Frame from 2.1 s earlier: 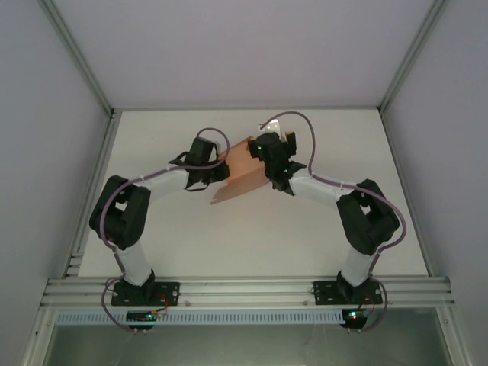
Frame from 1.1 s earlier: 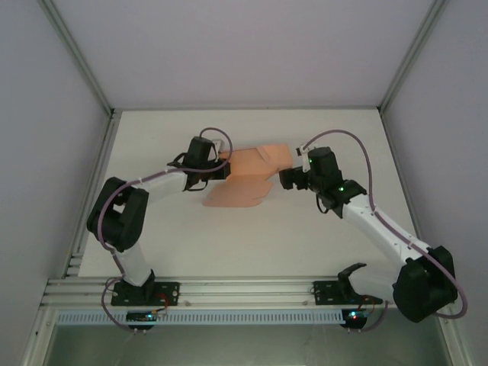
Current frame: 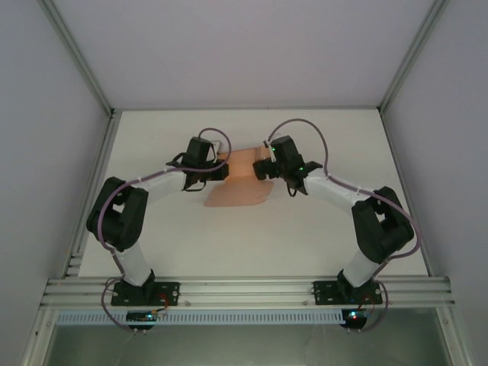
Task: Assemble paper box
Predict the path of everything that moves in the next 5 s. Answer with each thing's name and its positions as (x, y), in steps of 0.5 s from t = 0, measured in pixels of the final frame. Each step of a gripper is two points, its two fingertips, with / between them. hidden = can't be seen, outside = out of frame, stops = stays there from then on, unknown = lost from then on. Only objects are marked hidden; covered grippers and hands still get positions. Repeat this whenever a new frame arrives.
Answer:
salmon paper box: (241, 177) (242, 177) (242, 177) (243, 177) (242, 178) (242, 178) (241, 179) (241, 180) (241, 181) (249, 181) (255, 179)
robot's right gripper: (258, 163)/(283, 154) (269, 162)/(295, 153) (279, 164)/(293, 159) (277, 164)/(277, 164) (255, 167)/(256, 167) (252, 166)/(276, 152) (307, 150)/(334, 151) (265, 171)/(276, 166) (255, 169)/(267, 164) (269, 168)/(270, 168) (277, 161)/(277, 161)

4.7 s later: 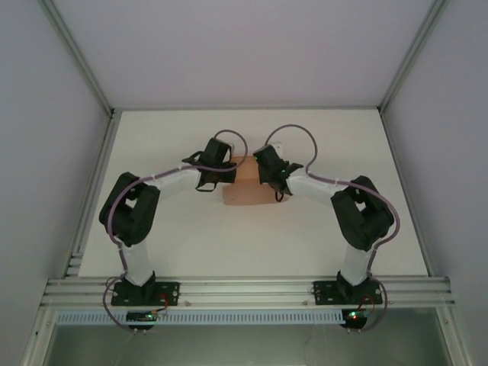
salmon paper box: (253, 181) (256, 177) (255, 175) (257, 174) (258, 172) (258, 171) (255, 172) (251, 179) (232, 214) (239, 205) (240, 204)
robot's left gripper: (233, 170)/(234, 170) (235, 165)/(236, 165) (236, 163)/(237, 163) (236, 161)/(237, 162) (235, 160)/(236, 160) (235, 161)/(236, 161) (234, 159)/(234, 159) (232, 163)/(233, 163) (225, 195)/(225, 195) (227, 193)/(227, 193) (230, 185)/(235, 195)
robot's right gripper: (273, 166)/(273, 166) (275, 162)/(276, 162) (273, 156)/(280, 156) (275, 154)/(277, 154) (277, 152)/(279, 152) (272, 151)/(280, 151) (267, 151)/(288, 148) (278, 153)/(305, 149) (303, 169)/(330, 171) (306, 176)/(333, 179) (308, 176)/(334, 179)

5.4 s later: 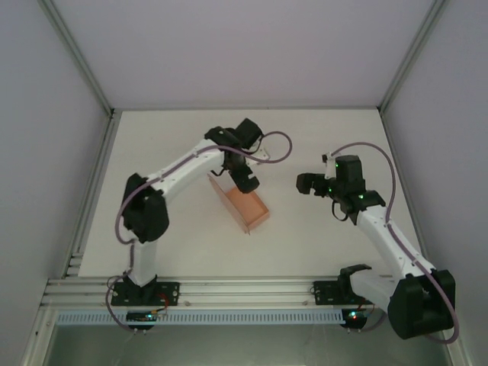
salmon paper box: (241, 204) (241, 204) (241, 210) (236, 180) (244, 189) (244, 189) (244, 189) (241, 181) (248, 166) (253, 153) (252, 159)
robot's left gripper: (236, 160)/(250, 183) (165, 163)/(191, 162) (161, 178)/(186, 174) (158, 177)/(184, 172) (165, 171)/(190, 169) (199, 164)/(217, 178) (215, 172)/(220, 179) (218, 164)/(218, 164) (234, 142)/(234, 142) (238, 139)/(238, 139) (235, 168)/(237, 168)
robot's right gripper: (301, 177)/(326, 177) (242, 178)/(249, 157) (235, 195)/(234, 190) (259, 186)/(261, 185) (257, 197)/(275, 197) (264, 175)/(284, 157) (263, 171)/(266, 167) (264, 166)/(264, 166) (272, 137)/(272, 137) (272, 141)/(272, 141) (269, 166)/(270, 166)

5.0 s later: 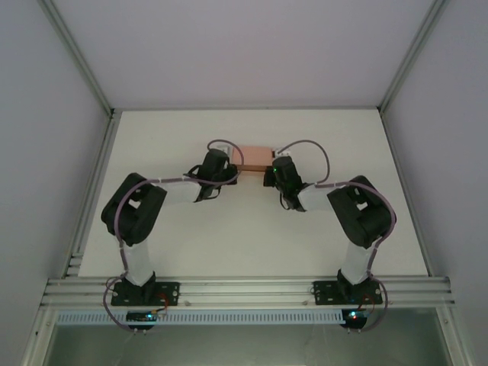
salmon paper box: (252, 159) (247, 163) (245, 166) (243, 169) (239, 168) (238, 168) (245, 169) (254, 171) (259, 171) (257, 170) (252, 181)
robot's left gripper: (235, 168)/(237, 168) (218, 162)/(243, 162) (217, 160)/(236, 156) (225, 165)/(234, 161) (224, 164)/(226, 162) (220, 163)/(221, 162) (215, 161)/(227, 156) (246, 162)/(259, 187) (240, 163)/(248, 182) (240, 166)/(244, 177) (234, 170)/(236, 181)
robot's right gripper: (270, 166)/(270, 166) (265, 170)/(265, 170) (265, 170)/(265, 170) (259, 185)/(276, 180) (256, 155)/(275, 159) (245, 155)/(259, 164) (246, 154)/(252, 160) (267, 161)/(272, 170) (266, 163)/(269, 173) (266, 155)/(271, 172) (297, 135)/(319, 143)

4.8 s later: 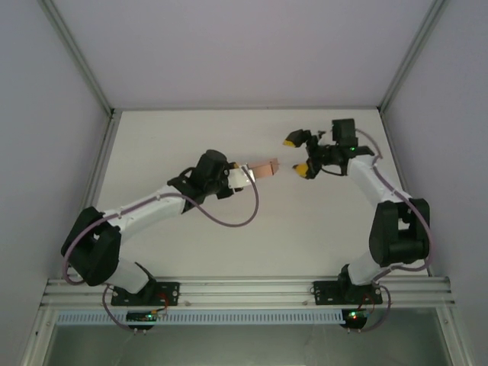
salmon paper box: (255, 170) (248, 194) stops
robot's left gripper: (238, 167)/(242, 178) (233, 190)/(234, 200) (232, 194)/(233, 203) (232, 193)/(233, 202) (236, 188)/(238, 197) (238, 187)/(240, 195) (237, 178)/(244, 194) (225, 169)/(234, 182) (225, 176)/(231, 183) (223, 178)/(227, 182) (227, 180)/(227, 180)
robot's right gripper: (284, 142)/(293, 164) (294, 156)/(318, 148) (270, 187)/(279, 171) (265, 181)/(265, 181) (269, 178)/(269, 178) (270, 180)/(270, 180) stops

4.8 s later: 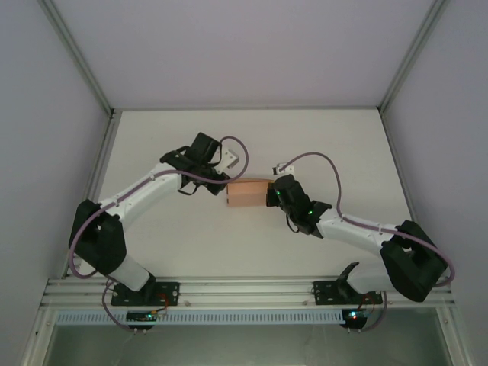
robot's left gripper: (226, 180)/(226, 180) (230, 181)/(230, 181) (232, 183)/(232, 183) (232, 189)/(232, 189) (234, 186)/(234, 186) (236, 187)/(236, 187) (222, 189)/(242, 196) (223, 184)/(241, 183) (233, 189)/(235, 189) (232, 186)/(235, 185) (209, 157)/(232, 156)
robot's right gripper: (272, 182)/(272, 182) (274, 184)/(274, 184) (275, 185)/(275, 185) (273, 188)/(275, 188) (268, 175)/(287, 172) (274, 180)/(289, 180) (273, 181)/(286, 183) (272, 181)/(285, 184) (274, 185)/(277, 186) (275, 182)/(276, 182) (257, 164)/(277, 153)

